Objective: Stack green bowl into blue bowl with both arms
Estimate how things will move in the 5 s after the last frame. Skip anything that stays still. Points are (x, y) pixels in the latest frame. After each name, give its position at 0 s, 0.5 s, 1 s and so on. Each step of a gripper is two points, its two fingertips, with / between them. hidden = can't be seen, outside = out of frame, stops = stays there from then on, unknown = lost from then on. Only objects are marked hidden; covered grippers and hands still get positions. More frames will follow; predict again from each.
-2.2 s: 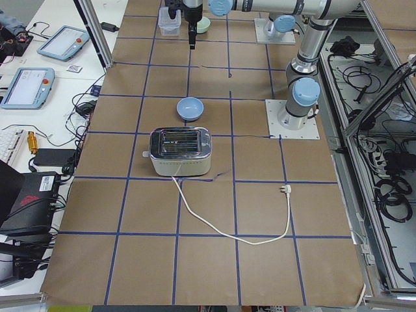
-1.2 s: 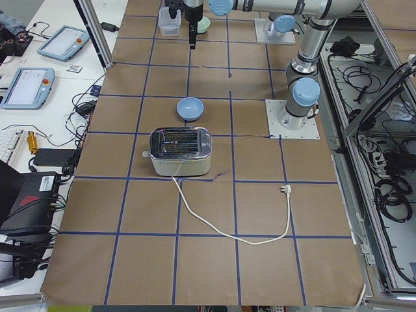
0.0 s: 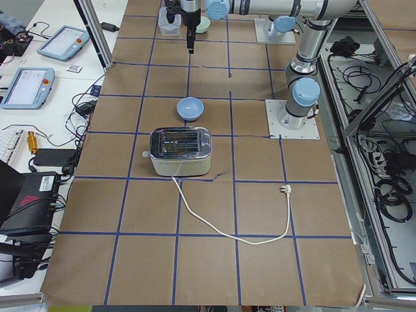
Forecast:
blue bowl: (190, 109) (190, 109) (190, 109) (190, 109) (189, 106) (183, 96) (182, 78) (184, 66) (187, 63) stops
right gripper: (191, 54)/(191, 51) (188, 74)/(189, 70) (185, 94)/(187, 90) (188, 101)/(189, 97) (190, 104)/(190, 100) (186, 91)/(187, 89) (186, 73)/(187, 71) (188, 62)/(189, 60) (192, 59)/(193, 57) (192, 56)/(194, 53) (184, 52)/(186, 49)
left gripper: outside outside outside outside (193, 7)/(194, 5) (190, 17)/(194, 16) (191, 23)/(194, 22) (192, 25)/(194, 24) (192, 25)/(194, 24) (191, 24)/(193, 22) (187, 19)/(189, 18)

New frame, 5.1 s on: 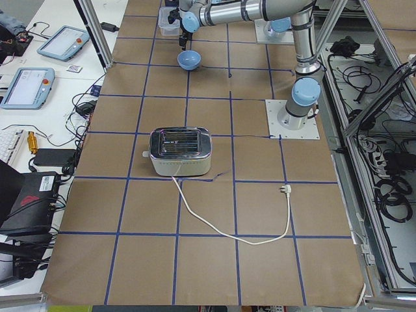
green bowl: hidden hidden (185, 25) (186, 36) (187, 47) (188, 52) (189, 57) stops
right gripper: (183, 51)/(185, 47) (188, 46)/(189, 43) (194, 41)/(194, 39) (193, 42)/(193, 39) (192, 42)/(192, 40) stops
left gripper: (187, 18)/(188, 17) (185, 25)/(186, 24) (183, 32)/(184, 30) (184, 44)/(185, 42) (184, 54)/(185, 51) (182, 56)/(184, 54) (181, 58)/(183, 56) outside outside outside outside

